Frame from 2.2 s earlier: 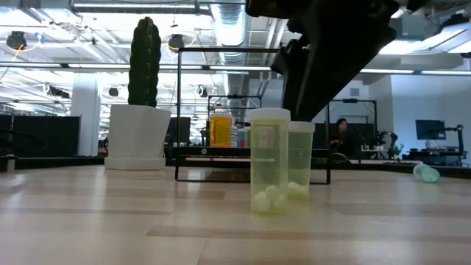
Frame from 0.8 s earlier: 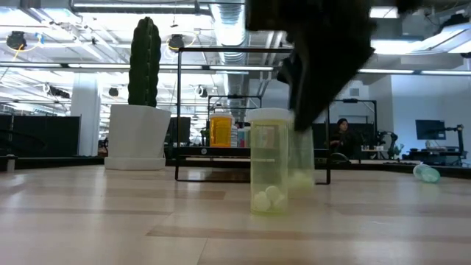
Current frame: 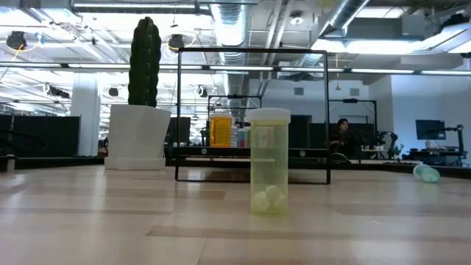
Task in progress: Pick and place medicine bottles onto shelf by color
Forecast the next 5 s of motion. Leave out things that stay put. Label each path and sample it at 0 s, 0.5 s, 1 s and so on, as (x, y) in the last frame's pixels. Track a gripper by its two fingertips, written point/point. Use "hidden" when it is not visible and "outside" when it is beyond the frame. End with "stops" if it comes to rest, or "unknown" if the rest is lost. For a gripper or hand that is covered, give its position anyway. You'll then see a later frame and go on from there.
yellow pill bottle with white cap: hidden (296, 73) (283, 122) (271, 130) (256, 135) stops
robot's right gripper: outside (296, 66)/(296, 68) (279, 126)/(282, 125) (263, 126)/(267, 126) (252, 130)/(258, 131) (249, 129)/(256, 130) (247, 122)/(257, 124) (278, 74)/(284, 79) (308, 6)/(312, 20) outside (247, 46)/(259, 66)

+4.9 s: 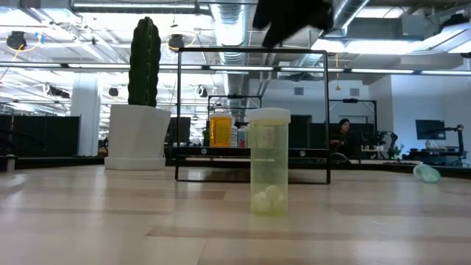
yellow pill bottle with white cap: (269, 162) (269, 162) (269, 162) (269, 162) (269, 162) (266, 162) (264, 162) (346, 106) (365, 60) (349, 107) (313, 127)
robot's right gripper: (256, 30)/(267, 49) (277, 51)/(269, 75) (278, 61)/(267, 88) (276, 69)/(265, 97) (262, 96)/(254, 119) (264, 127)/(256, 144) (265, 134)/(259, 146) (349, 103)/(335, 113) (373, 41)/(362, 44) (351, 115)/(349, 115) (302, 120)/(308, 123)

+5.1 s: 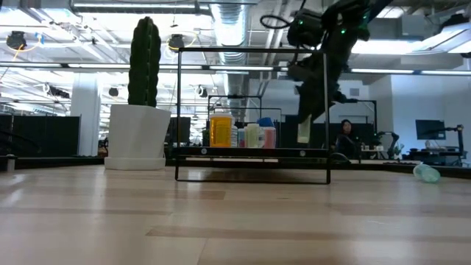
yellow pill bottle with white cap: (305, 128) (284, 135) (277, 136) (274, 136) stops
robot's left gripper: outside outside outside outside outside outside (186, 3)/outside (191, 6)/outside (192, 6)/outside (194, 4)/outside outside
robot's right gripper: (297, 123)/(304, 125) (276, 131)/(283, 132) (264, 134)/(271, 135) (263, 131)/(274, 133) (301, 110)/(314, 114) (396, 128)/(413, 123) (428, 149)/(460, 145) (424, 170)/(463, 170) (415, 177)/(450, 179) (420, 177)/(437, 178) (366, 127)/(378, 131)

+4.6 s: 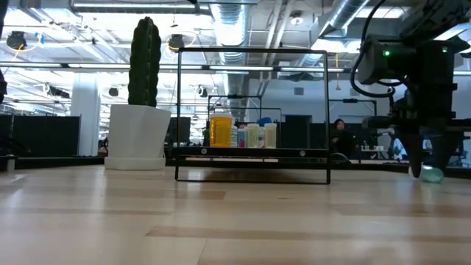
robot's left gripper: (196, 4)/outside outside outside outside outside outside outside outside outside outside outside
robot's right gripper: (418, 176)/(435, 178) (352, 104)/(362, 109) (313, 1)/(316, 9) outside outside outside outside outside outside outside outside

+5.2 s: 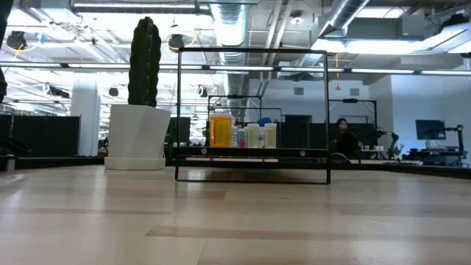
green pill bottle with white cap: hidden hidden hidden hidden (278, 52) (261, 111) (253, 124) (252, 124) (253, 126) (255, 129) (254, 131)
robot's left gripper: outside outside outside outside (211, 6)/outside (194, 5)/outside stops
robot's right gripper: outside outside outside outside (274, 47)/(277, 54) (259, 103)/(263, 108) (250, 118)/(256, 120) (248, 116)/(253, 119) (253, 123)/(259, 125) stops

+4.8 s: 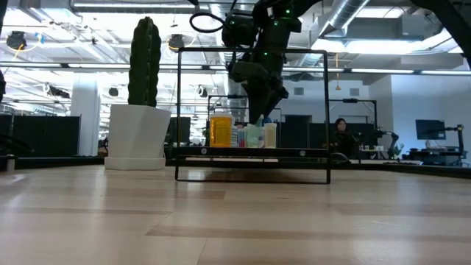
robot's left gripper: (197, 4)/outside (197, 4)/outside (197, 4)/outside (197, 4)/outside (197, 4)/outside (197, 4)/outside (197, 4)/outside (198, 4)/outside outside outside outside
robot's right gripper: (252, 124)/(258, 125) (253, 123)/(256, 125) (253, 126)/(256, 127) (254, 126)/(256, 127) (254, 130)/(256, 131) (252, 131)/(254, 131) (256, 121)/(259, 123) (297, 116)/(297, 119) (375, 108)/(376, 112) outside outside

